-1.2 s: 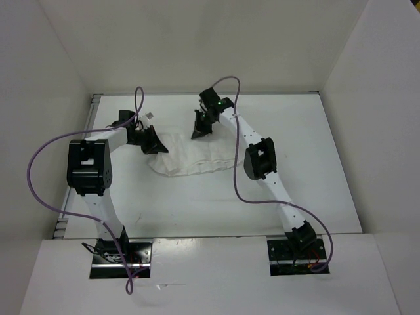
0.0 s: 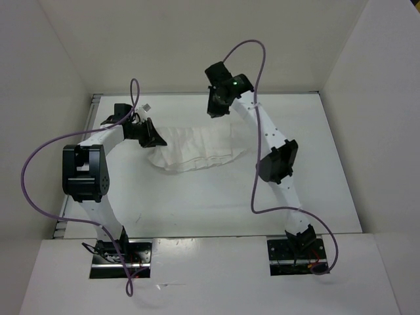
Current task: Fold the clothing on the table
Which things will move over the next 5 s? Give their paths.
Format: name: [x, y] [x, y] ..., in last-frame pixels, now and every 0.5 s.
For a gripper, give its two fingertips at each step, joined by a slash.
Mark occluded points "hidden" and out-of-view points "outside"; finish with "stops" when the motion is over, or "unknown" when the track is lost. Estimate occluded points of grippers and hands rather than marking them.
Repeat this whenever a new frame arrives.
white pleated skirt: [197, 148] [201, 149] [209, 150] [213, 151] [214, 151] [216, 150] [217, 151] [218, 151] [219, 152] [221, 154] [222, 156]
robot's left gripper: [166, 144]/[166, 144] [168, 145]/[168, 145] [188, 149]/[188, 149] [187, 149]/[187, 149] [187, 149]/[187, 149] [199, 139]/[199, 139] [207, 135]/[207, 135] [206, 132]/[206, 132] [206, 133]/[206, 133] [214, 139]/[214, 139] [230, 148]/[230, 148]
robot's right gripper: [212, 117]/[212, 117] [214, 146]/[214, 146] [209, 137]/[209, 137] [221, 137]/[222, 137] [217, 145]/[217, 145] [210, 147]/[210, 147] [192, 153]/[192, 153] [196, 148]/[198, 149] [235, 134]/[242, 137] [241, 155]/[248, 157] [235, 154]/[242, 157]

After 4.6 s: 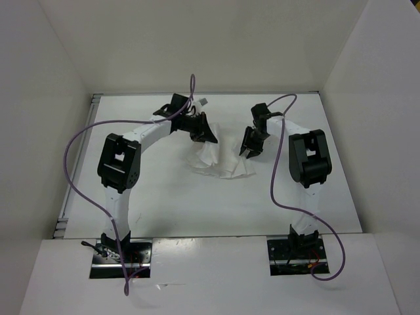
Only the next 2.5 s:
robot's left gripper: [217, 142]/[217, 142] [231, 148]/[231, 148] [231, 147]/[239, 143] [215, 127]/[222, 125] [197, 145]/[203, 143] [199, 170]/[205, 169]
robot's right gripper: [240, 155]/[247, 157] [235, 154]/[241, 157] [237, 154]/[244, 157] [255, 127]/[261, 130] [245, 154]/[248, 155] [250, 166]/[254, 168]

